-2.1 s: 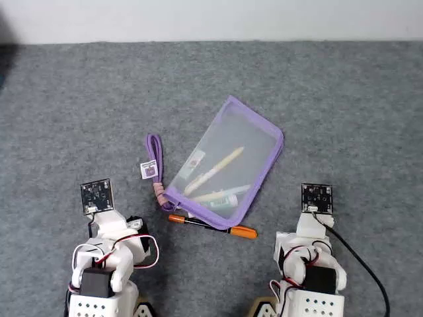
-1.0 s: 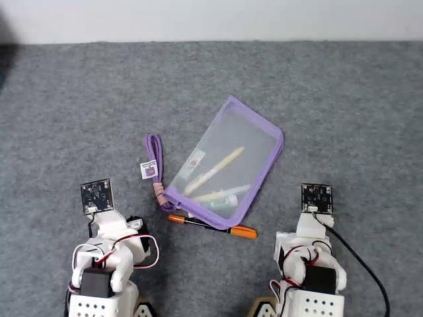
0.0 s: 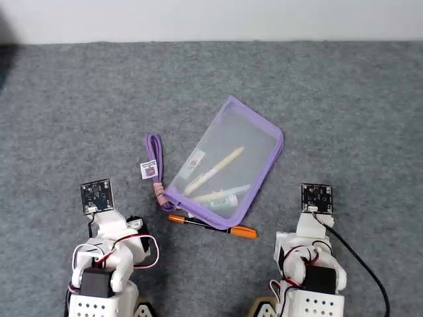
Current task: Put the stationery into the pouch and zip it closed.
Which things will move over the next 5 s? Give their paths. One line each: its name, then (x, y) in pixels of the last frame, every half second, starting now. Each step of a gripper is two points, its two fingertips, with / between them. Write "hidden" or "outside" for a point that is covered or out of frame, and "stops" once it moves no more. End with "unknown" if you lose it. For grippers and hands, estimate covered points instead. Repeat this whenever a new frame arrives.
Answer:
purple mesh zipper pouch: (226, 164) (226, 164) (226, 164) (226, 164) (226, 164) (226, 164) (220, 146) (210, 119) (210, 119) (210, 118) (206, 116)
green and white glue stick: (213, 204) (213, 204) (213, 204) (213, 204) (213, 204) hidden hidden (212, 192) stops
right gripper: (290, 243)/(295, 243) (290, 243)/(295, 243) (278, 230)/(284, 230) (265, 215)/(270, 214) (239, 212)/(245, 211) (211, 222)/(217, 219) (221, 199)/(226, 197) (222, 168)/(229, 166) (184, 177)/(192, 172) (162, 173)/(177, 163) (157, 170)/(171, 158)

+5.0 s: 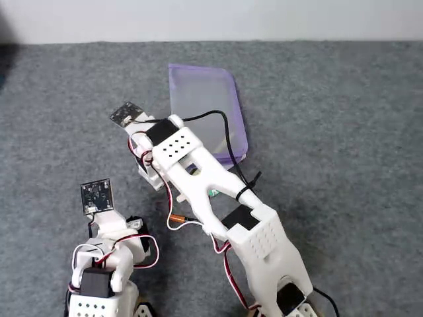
purple mesh zipper pouch: (206, 116) (206, 116) (208, 116) (218, 113) (217, 115) (213, 119) (223, 127) (228, 131) (230, 134) stops
right gripper: (157, 170)/(171, 158) (153, 159)/(166, 148) (153, 168)/(165, 156) (168, 165)/(174, 159) (168, 164)/(173, 160) (170, 150)/(174, 146) (195, 141)/(200, 139) (215, 141)/(220, 140) (225, 141)/(230, 140) (229, 139)/(234, 139) (229, 139)/(234, 139)

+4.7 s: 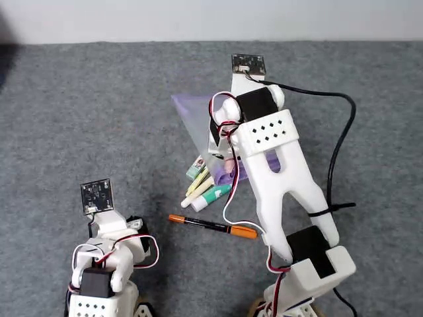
purple mesh zipper pouch: (229, 137) (229, 137) (229, 137) (229, 136) (226, 131) (223, 131) (223, 129) (215, 128) (205, 129) (203, 127) (197, 128)
left gripper: (126, 232)/(131, 231) (133, 223)/(139, 223) (125, 189)/(131, 189) (128, 168)/(135, 169) (150, 155)/(159, 157) (200, 153)/(223, 166) (206, 139)/(217, 149) (211, 141)/(215, 147) (182, 139)/(186, 143) (165, 137)/(169, 140) (158, 141)/(161, 144)
right gripper: (229, 139)/(234, 139) (229, 139)/(234, 139) (229, 139)/(234, 139) (228, 135)/(234, 135) (229, 118)/(234, 118) (231, 106)/(237, 106) (231, 106)/(237, 106) (220, 111)/(225, 111) (238, 116)/(243, 116) (273, 115)/(278, 116) (288, 117)/(293, 119)

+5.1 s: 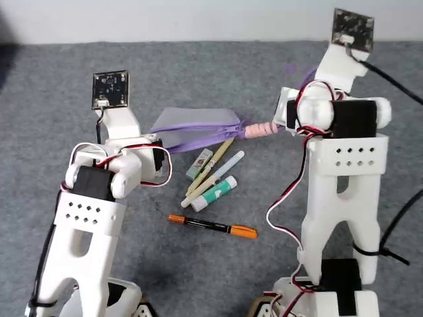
purple mesh zipper pouch: (196, 128) (188, 134) (163, 133) (152, 129) (143, 125) (140, 124) stops
orange and black marker: (213, 226) (213, 226) (213, 226) (213, 226) (213, 226) (213, 226) (213, 226) (218, 236) (213, 229) (185, 182) (158, 136)
left gripper: (156, 142)/(159, 145) (145, 152)/(149, 154) (130, 157)/(134, 158) (117, 146)/(121, 148) (108, 138)/(112, 140) (105, 137)/(109, 139) stops
right gripper: (291, 118)/(296, 120) (292, 125)/(305, 129) (311, 131)/(324, 135) (273, 176)/(287, 174) (233, 212)/(248, 203) (204, 228)/(218, 215) (202, 229)/(210, 218) (206, 234)/(211, 228) (199, 224)/(204, 218) (174, 178)/(182, 172) (149, 133)/(159, 127)

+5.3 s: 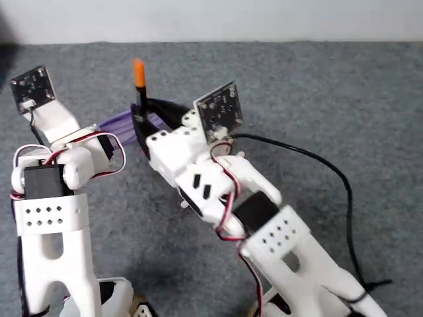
purple mesh zipper pouch: (139, 124) (139, 123) (138, 122) (138, 122) (139, 125) (139, 128) (139, 127) (138, 125) (137, 131) (136, 135) (136, 135)
orange and black marker: (142, 108) (124, 86) (116, 71) (113, 77) (126, 98) (142, 119) (135, 129) (116, 137) (112, 137) (108, 137) (108, 137)
left gripper: (104, 137)/(108, 139) (104, 136)/(108, 138) (103, 134)/(107, 136) (103, 134)/(107, 136) (103, 134)/(107, 136) (104, 135)/(108, 137) (104, 135)/(108, 137) (104, 136)/(108, 138) (106, 144)/(110, 146) (107, 150)/(111, 152) (107, 150)/(111, 152)
right gripper: (133, 106)/(145, 100) (117, 89)/(127, 84) (108, 73)/(120, 67) (104, 77)/(115, 71) (118, 96)/(130, 90) (134, 118)/(147, 113) (161, 125)/(176, 121) (199, 125)/(218, 123) (217, 175)/(238, 171) (208, 183)/(232, 180) (209, 184)/(232, 183)

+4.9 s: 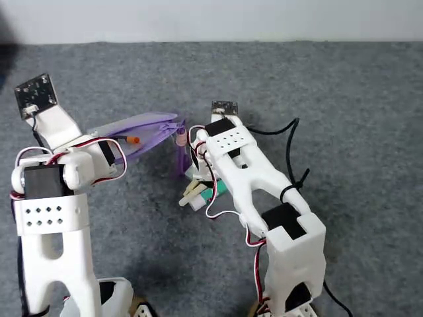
green and white glue stick: (211, 192) (222, 198) (227, 201) (223, 191) (208, 187) (206, 171) (183, 145) (152, 123) (129, 107) (135, 118) (140, 129)
right gripper: (207, 184)/(231, 182) (218, 184)/(238, 186) (225, 182)/(241, 186) (219, 169)/(237, 172) (203, 159)/(223, 158) (204, 146)/(224, 142) (179, 128)/(198, 121) (144, 110)/(162, 102) (117, 100)/(135, 90) (125, 116)/(144, 105) (133, 133)/(153, 121)

